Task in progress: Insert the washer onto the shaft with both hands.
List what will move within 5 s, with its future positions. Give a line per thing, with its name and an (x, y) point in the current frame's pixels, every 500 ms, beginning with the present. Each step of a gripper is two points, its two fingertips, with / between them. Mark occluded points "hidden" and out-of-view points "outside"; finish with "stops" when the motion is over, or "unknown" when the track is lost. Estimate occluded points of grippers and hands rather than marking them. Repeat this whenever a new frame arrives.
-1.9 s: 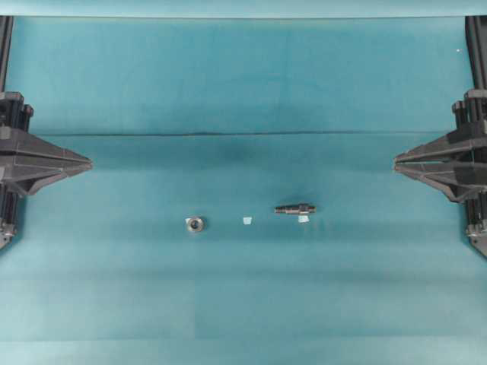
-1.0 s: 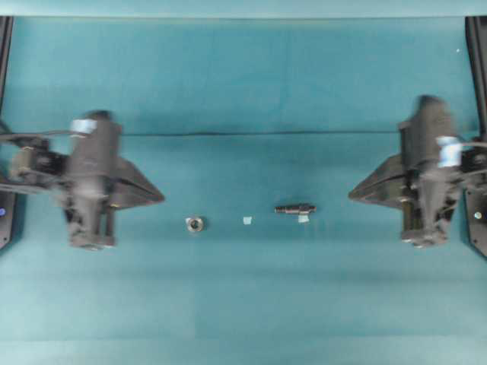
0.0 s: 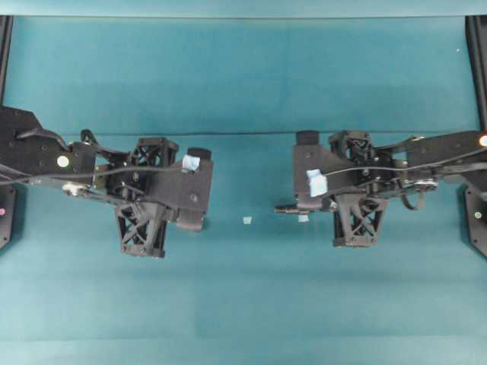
robot's left gripper: (193, 211)/(192, 212) (197, 201)/(193, 227) (203, 195)/(197, 239) (205, 199)/(201, 241) (202, 202)/(200, 243) (201, 203)/(201, 243) stops
robot's right gripper: (315, 202)/(315, 202) (311, 216)/(310, 182) (302, 227)/(301, 177) (302, 229)/(300, 180) (299, 230)/(298, 182) (300, 231)/(299, 183) (300, 231)/(299, 183) (300, 231)/(299, 183) (306, 231)/(304, 184) (309, 232)/(307, 184) (309, 225)/(307, 190)

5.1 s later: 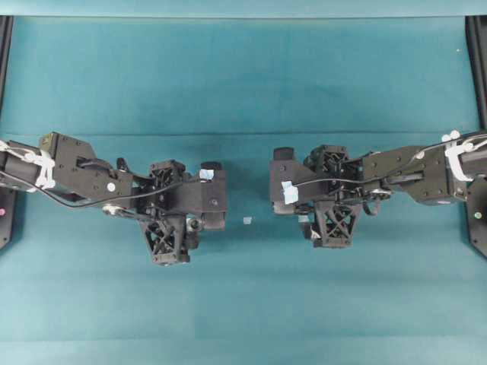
silver metal washer: (195, 224) (195, 224) (195, 224) (195, 224) (195, 224) (195, 224) (193, 224) hidden hidden hidden (213, 222)
dark threaded metal shaft: (295, 209) (295, 209) (295, 208) (295, 206) (295, 205) (293, 207) (293, 207) (294, 208) (296, 211) (297, 214) (298, 223)
robot's left gripper: (200, 206)/(201, 244) (200, 206)/(201, 244) (200, 206)/(201, 244) (200, 206)/(201, 244) (200, 206)/(201, 244) (200, 206)/(202, 244) (198, 214)/(199, 236) (199, 222)/(198, 238) (203, 220)/(201, 237) (206, 217)/(205, 235) (216, 212)/(215, 230)
robot's right gripper: (309, 224)/(307, 191) (308, 214)/(307, 205) (308, 212)/(308, 204) (309, 203)/(309, 198) (309, 209)/(309, 205) (311, 212)/(311, 207) (310, 212)/(310, 208) (310, 213)/(310, 208) (308, 214)/(308, 209) (307, 216)/(308, 211) (311, 224)/(311, 220)

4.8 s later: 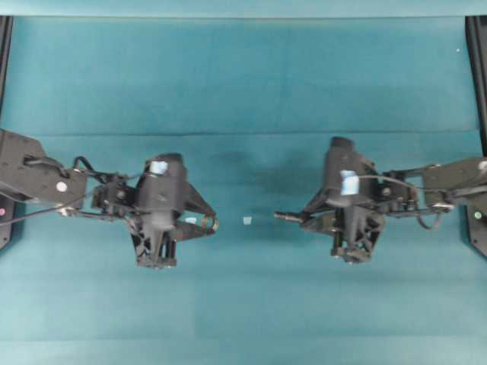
silver metal washer: (210, 223) (221, 220) (228, 225) (236, 231) (249, 236) (256, 240) (262, 243) (266, 245) (271, 247) (274, 249) (276, 250)
dark threaded metal shaft: (295, 217) (302, 236) (295, 240) (287, 244) (281, 245) (276, 245) (274, 245) stops
robot's left gripper: (216, 214)/(215, 232) (224, 208)/(223, 227) (231, 218)/(230, 237) (237, 221)/(236, 240) (254, 225)/(253, 243) (258, 231)/(257, 249) (263, 232)/(262, 250) (270, 238)/(270, 256) (272, 238)/(271, 257) (275, 242)/(275, 260) (278, 243)/(277, 261)
robot's right gripper: (306, 221)/(307, 216) (314, 240)/(314, 235) (305, 246)/(305, 242) (297, 248)/(296, 243) (292, 250)/(292, 245) (288, 249)/(287, 245) (285, 249)/(285, 245) (284, 251)/(283, 247) stops

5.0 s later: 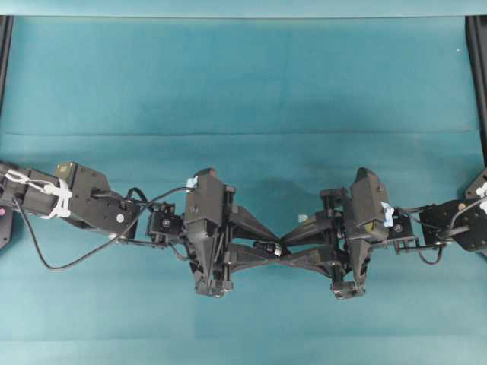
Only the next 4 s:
robot's left gripper: (277, 243)/(277, 261) (277, 242)/(276, 263) (274, 233)/(274, 276) (230, 224)/(228, 268) (189, 217)/(187, 261) stops

